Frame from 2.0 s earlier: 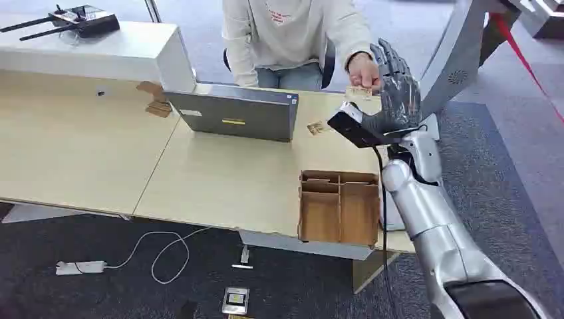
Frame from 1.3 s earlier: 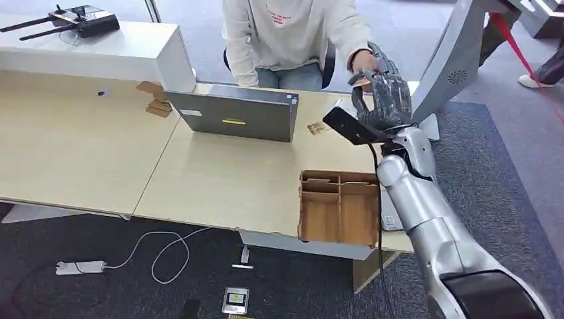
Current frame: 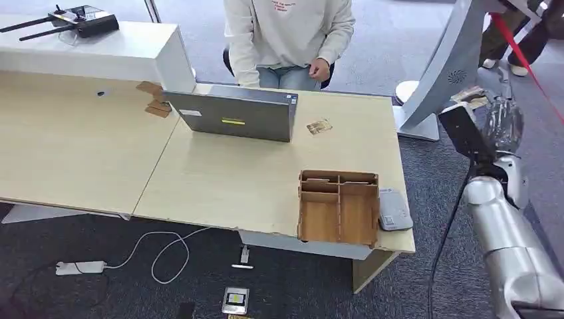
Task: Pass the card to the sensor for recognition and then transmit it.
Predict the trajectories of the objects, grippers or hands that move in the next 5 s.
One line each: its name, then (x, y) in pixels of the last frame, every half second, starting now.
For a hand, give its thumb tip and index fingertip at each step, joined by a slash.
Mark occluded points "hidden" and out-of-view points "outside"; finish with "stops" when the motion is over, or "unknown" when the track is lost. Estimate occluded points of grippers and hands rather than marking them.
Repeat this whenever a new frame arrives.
tan printed card: (470, 98) (482, 121) (468, 143) (447, 167) (437, 181) (431, 185) (425, 192) (415, 198) (407, 206) hidden hidden
five-fingered robot hand: (467, 106)/(462, 97) (480, 128)/(476, 120) (468, 150)/(464, 140) (451, 171)/(450, 160) (441, 185)/(439, 174) (436, 189)/(434, 178) (430, 197)/(427, 184) (419, 203)/(415, 191) (413, 206)/(407, 195) (414, 188)/(410, 176) (415, 170)/(412, 157)
human hand on the right: (311, 72)/(315, 78) (298, 70)/(300, 76) (295, 68)/(297, 75) (293, 70)/(294, 78) (291, 71)/(293, 78) (291, 71)/(293, 78) (291, 71)/(293, 78) (291, 71)/(293, 78) (293, 69)/(295, 76) (302, 58)/(306, 66) (312, 47)/(317, 55)

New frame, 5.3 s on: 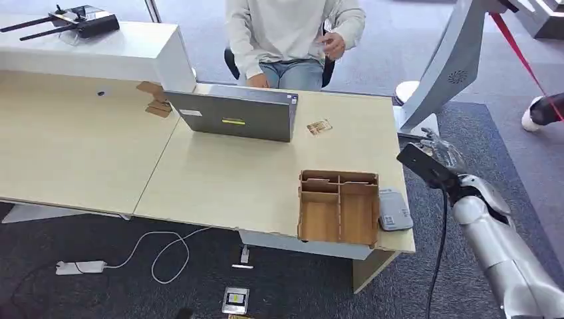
tan printed card: hidden hidden (342, 99) (331, 106) (320, 103) (319, 108) (317, 114) stops
five-fingered robot hand: (416, 159)/(414, 146) (377, 130)/(372, 117) (337, 106)/(330, 94) (330, 114)/(322, 105) (326, 122)/(333, 70) (356, 131)/(370, 80) (386, 139)/(406, 90) (411, 150)/(436, 101) (418, 170)/(436, 121) (403, 189)/(418, 140) (387, 195)/(401, 147)
human hand on the right: (317, 41)/(323, 48) (327, 68)/(334, 73) (328, 89)/(335, 92) (321, 97)/(328, 99) (318, 97)/(327, 103) (325, 99)/(333, 105) (332, 101)/(339, 107) (337, 102)/(344, 109) stops

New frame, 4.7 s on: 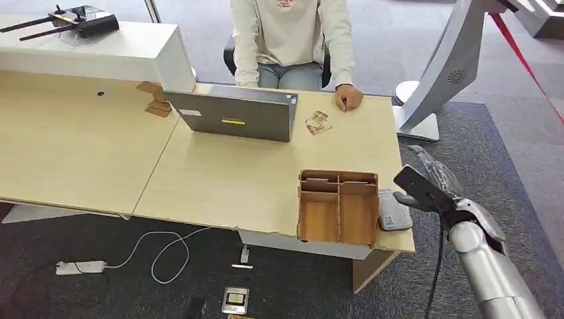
five-fingered robot hand: (394, 195)/(408, 145) (382, 196)/(396, 148) (364, 200)/(377, 152) (346, 205)/(359, 155) (350, 200)/(363, 150) (361, 191)/(373, 142) (371, 183)/(383, 134) (369, 187)/(380, 138) (367, 190)/(377, 141) (365, 192)/(374, 143) (355, 197)/(366, 149)

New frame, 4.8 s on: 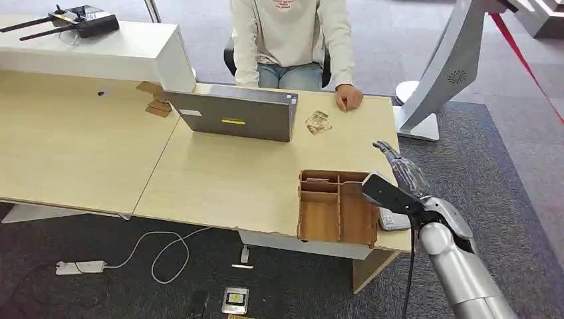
five-fingered robot hand: (363, 193)/(372, 144) (344, 204)/(357, 156) (335, 204)/(345, 156) (335, 202)/(345, 155) (352, 191)/(362, 145) (353, 194)/(363, 148) (353, 196)/(363, 151) (351, 198)/(360, 155) (345, 200)/(353, 160) (342, 201)/(349, 162) (342, 198)/(348, 161)

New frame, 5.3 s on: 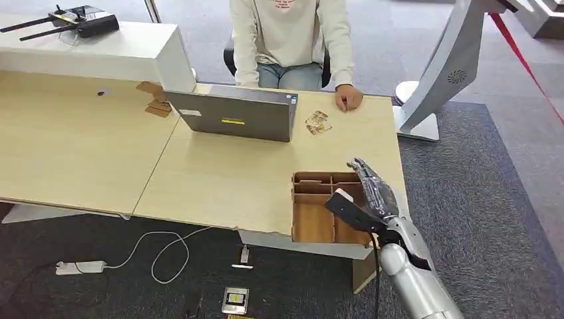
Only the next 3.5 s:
tan printed card: (349, 185) (350, 187) (361, 165) (371, 130) (357, 119) (339, 106) (330, 97) (325, 102)
five-fingered robot hand: (342, 197)/(347, 164) (345, 191)/(342, 184) (358, 170)/(353, 162) (371, 135)/(365, 125) (360, 124)/(354, 115) (339, 123)/(336, 108) (364, 120)/(375, 88) (413, 108)/(439, 62)
human hand on the right: (337, 102)/(344, 110) (337, 102)/(344, 110) (337, 102)/(344, 110) (338, 106)/(345, 112) (341, 115)/(348, 116) (331, 102)/(338, 104) (329, 91)/(335, 94) (326, 93)/(331, 98)

